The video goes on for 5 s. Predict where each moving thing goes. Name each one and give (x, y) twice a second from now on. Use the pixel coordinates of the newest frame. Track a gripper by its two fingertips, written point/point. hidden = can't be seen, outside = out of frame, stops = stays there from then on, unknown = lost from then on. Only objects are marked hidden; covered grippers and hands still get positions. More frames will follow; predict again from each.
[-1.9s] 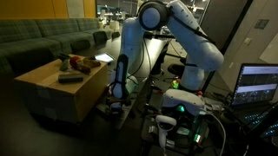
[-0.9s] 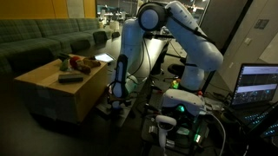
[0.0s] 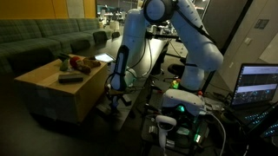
blue cloth: (115, 101) (114, 91) (114, 76) (110, 58) (93, 53) (75, 57) (58, 62) (49, 66) (47, 66) (48, 68) (50, 71)
gripper: (117, 102)/(112, 102) (116, 94)/(113, 94) (117, 77)/(115, 78) (114, 58)/(111, 59) (97, 52)/(95, 53) (78, 56)/(75, 58) (63, 62)/(60, 63) (53, 67)/(51, 69) (52, 66)/(50, 69) (55, 62)/(49, 70) (56, 60)/(50, 69)

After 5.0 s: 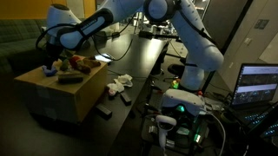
dark rectangular block: (71, 78) (71, 78) (71, 78) (71, 78) (71, 78) (70, 77) (69, 77) (70, 76) (68, 72) (72, 62) (87, 60)
gripper: (56, 60)/(50, 69) (60, 60)/(56, 68) (68, 70)/(68, 79) (72, 72)/(73, 80) (72, 72)/(74, 80) (71, 73)/(72, 81) (70, 74)/(71, 79) (73, 74)/(73, 79) (70, 72)/(71, 76) (75, 61)/(74, 64) (90, 59)/(88, 61)

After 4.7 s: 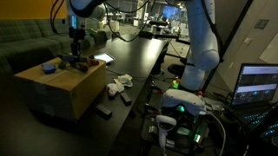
dark rectangular block: (74, 58) (93, 61) (107, 75) (112, 90) (114, 97) (113, 103) stops
gripper: (79, 59)/(77, 61) (97, 62)/(94, 63) (110, 75)/(107, 77) (115, 90)/(112, 93) (118, 98)/(114, 101) (118, 100)/(114, 104) (117, 99)/(112, 103) (117, 97)/(110, 103) (116, 95)/(108, 100) (111, 97)/(102, 102) (110, 102)/(102, 109)

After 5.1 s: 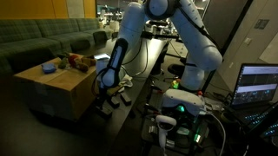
dark rectangular block: (104, 111) (104, 111) (104, 111) (104, 111) (103, 112) (104, 110) (107, 98) (106, 82) (95, 67) (79, 64) (68, 70)
gripper: (110, 102)/(102, 109) (109, 106)/(102, 113) (109, 107)/(101, 114) (108, 108)/(101, 115) (106, 110)/(102, 114) (106, 109)/(102, 113) (110, 99)/(107, 102) (109, 81)/(106, 84) (99, 65)/(96, 68) (82, 61)/(78, 65) (72, 69)/(68, 74)

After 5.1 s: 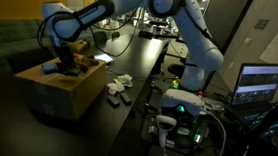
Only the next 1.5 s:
gripper: (71, 70)/(68, 75) (70, 72)/(65, 78) (71, 63)/(64, 69) (85, 49)/(78, 53)

